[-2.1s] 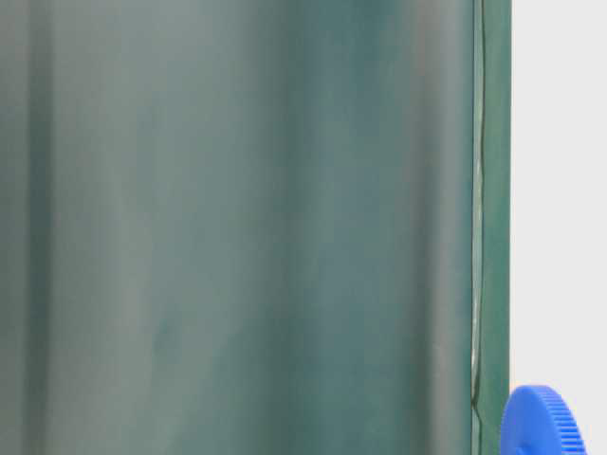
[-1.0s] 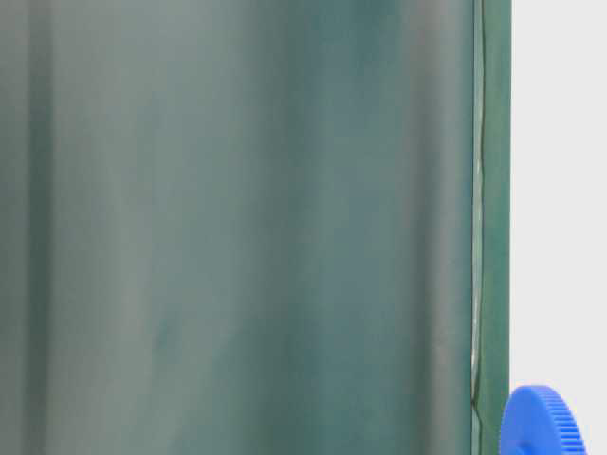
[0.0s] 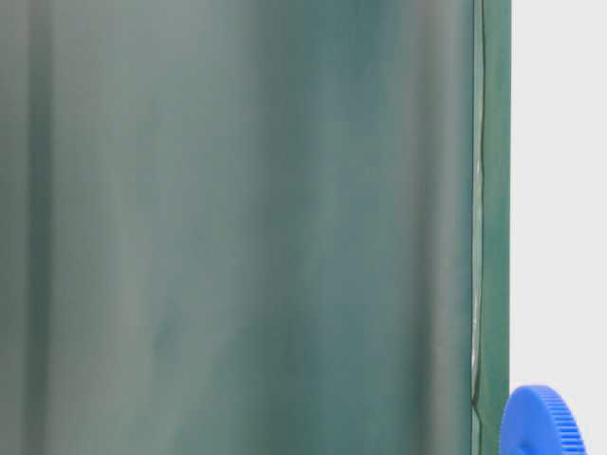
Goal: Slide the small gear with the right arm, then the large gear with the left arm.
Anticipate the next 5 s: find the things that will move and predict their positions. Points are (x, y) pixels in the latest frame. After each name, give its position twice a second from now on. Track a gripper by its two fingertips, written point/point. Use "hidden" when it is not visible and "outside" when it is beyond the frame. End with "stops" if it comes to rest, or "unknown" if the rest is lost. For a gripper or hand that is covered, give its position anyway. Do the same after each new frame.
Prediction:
small blue gear: hidden hidden hidden hidden hidden (535, 102) (537, 240) (539, 331) (541, 336) (537, 301) (530, 218)
right gripper: outside outside outside outside outside (510, 104)/(511, 97) (510, 243)/(512, 236) (511, 336)/(514, 328) (513, 341)/(516, 334) (510, 305)/(512, 297) (505, 220)/(507, 212)

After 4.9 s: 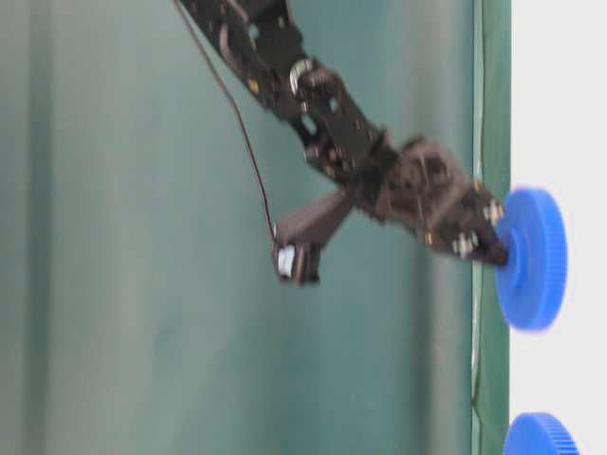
small blue gear: (531, 259) (526, 103) (540, 9) hidden hidden hidden hidden hidden hidden hidden hidden
right gripper: (506, 261)/(507, 253) (503, 106)/(505, 98) outside outside outside outside outside outside outside outside outside

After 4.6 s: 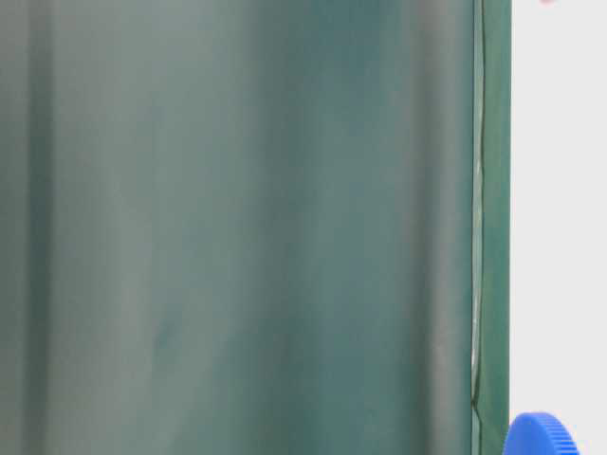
large blue gear: (544, 453) (543, 453) (541, 453) (536, 403) (530, 202) (546, 83) (553, 57) (554, 58) (544, 177) (529, 363) (540, 438)
left gripper: outside outside outside (508, 404)/(510, 411) (503, 197)/(505, 205) (515, 76)/(518, 83) (520, 45)/(523, 53) (521, 46)/(524, 54) (514, 174)/(516, 182) (501, 355)/(503, 364) outside

